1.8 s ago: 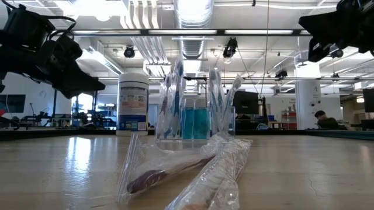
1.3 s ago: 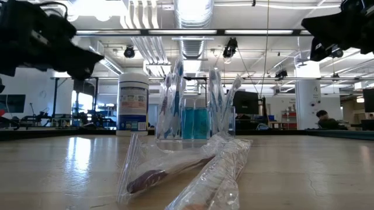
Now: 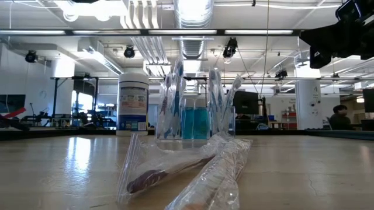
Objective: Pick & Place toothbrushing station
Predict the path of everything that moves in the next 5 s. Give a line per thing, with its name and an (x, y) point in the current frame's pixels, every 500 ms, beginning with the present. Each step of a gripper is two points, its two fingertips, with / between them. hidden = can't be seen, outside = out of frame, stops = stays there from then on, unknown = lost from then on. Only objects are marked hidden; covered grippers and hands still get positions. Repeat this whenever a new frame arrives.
purple toothbrush in clear wrapper: (172, 165) (172, 165) (172, 165) (167, 165) (108, 160) (93, 158) (92, 158) (92, 158) (100, 147) (126, 39) (108, 7)
robot's left gripper: outside (177, 39)/(180, 33) (196, 121)/(211, 119) (201, 145)/(215, 146) (156, 147)/(157, 155) (158, 118)/(165, 118) (152, 135)/(161, 138) (148, 156)/(157, 161) (152, 158)/(153, 159) (169, 33)/(169, 33) outside
robot's right gripper: (300, 36)/(300, 36) (300, 35)/(300, 35) (299, 40)/(299, 40) (298, 44)/(298, 44) (298, 43)/(297, 44) (297, 44)/(297, 44) stops

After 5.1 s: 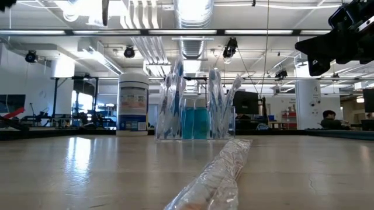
purple toothbrush in clear wrapper: (102, 6) (109, 22) (125, 29) (129, 22) (130, 36) (130, 37) (126, 36) (134, 43) (151, 56) (167, 69) (172, 85)
robot's left gripper: outside outside (130, 3)/(130, 3) outside (136, 12)/(136, 12) (136, 14)/(136, 14) (131, 3)/(131, 3) outside (144, 8)/(144, 8) (171, 30)/(171, 30) (178, 69)/(178, 69)
robot's right gripper: (296, 46)/(296, 46) (295, 47)/(295, 47) (294, 48)/(294, 49) (293, 48)/(292, 48) (292, 46)/(292, 46) (292, 50)/(292, 50) (291, 39)/(291, 40) (291, 37)/(291, 37) (291, 36)/(291, 36) (291, 37)/(291, 37) (290, 41)/(289, 42)

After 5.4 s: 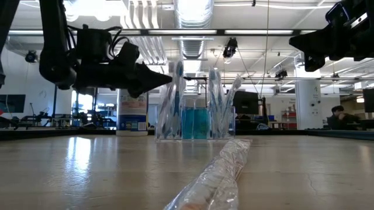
robot's left gripper: (171, 79)/(171, 79) (170, 90)/(170, 90) (170, 92)/(170, 91) (170, 88)/(170, 82) (164, 71)/(162, 59) (141, 42)/(135, 27) (118, 28)/(109, 18) (108, 30)/(108, 29) (109, 47)/(109, 47) (103, 41)/(103, 41) (100, 55)/(100, 55)

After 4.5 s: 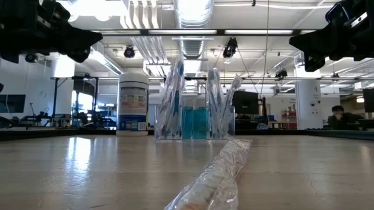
robot's left gripper: (103, 41)/(103, 41) (100, 55)/(100, 55) (99, 52)/(99, 52) (101, 58)/(101, 57) (100, 66)/(99, 66) (99, 69)/(98, 69) (100, 65)/(100, 64) outside outside (190, 22)/(190, 21) (239, 108)/(265, 90)
robot's right gripper: (289, 41)/(289, 41) (289, 42)/(289, 42) (289, 44)/(289, 44) (286, 43)/(286, 44) (290, 34)/(290, 34) (298, 31)/(298, 31) (298, 32)/(298, 33) (298, 33)/(298, 33) (297, 33)/(297, 33) (297, 41)/(297, 41) (297, 44)/(297, 44)

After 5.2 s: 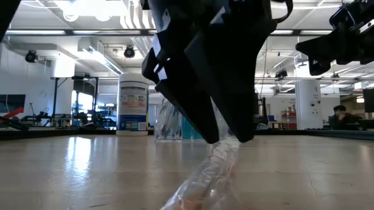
orange toothbrush in clear wrapper: (211, 178) (187, 176) (173, 161) hidden (118, 7) (113, 15) (106, 26) (165, 13) (217, 15) (267, 21) (277, 26)
robot's left gripper: (211, 134)/(240, 128) (202, 154)/(226, 158) (226, 144)/(231, 144) (241, 3)/(241, 2) outside outside (105, 1)/(105, 1) outside outside outside (282, 6)/(282, 6)
robot's right gripper: (297, 47)/(297, 47) (297, 47)/(297, 47) (296, 49)/(296, 49) (296, 50)/(296, 50) (296, 48)/(296, 48) (295, 49)/(295, 50) (294, 48)/(294, 48) (295, 23)/(287, 30) (301, 2)/(287, 17) outside/(291, 8) outside/(289, 9)

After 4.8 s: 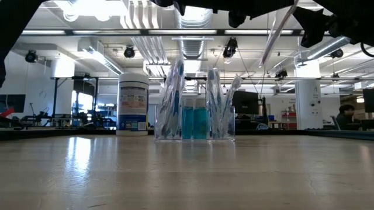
orange toothbrush in clear wrapper: (278, 25) (277, 28) (276, 31) (275, 34) (276, 37) (278, 42) (292, 38) (299, 31) (282, 33) (264, 35) (239, 52)
robot's left gripper: outside (281, 8)/(281, 8) (280, 12)/(280, 12) (281, 12)/(281, 12) outside outside outside (103, 9)/(103, 8) (103, 20)/(103, 19) (105, 27)/(105, 27) (105, 27)/(105, 27)
robot's right gripper: outside/(290, 9) outside/(288, 9) (291, 4)/(285, 12) (288, 9)/(287, 10) (287, 12)/(287, 13) (289, 13)/(288, 14) (290, 8)/(290, 8) (307, 14)/(307, 14) (302, 34)/(301, 34) (281, 20)/(281, 20) (242, 29)/(242, 29)

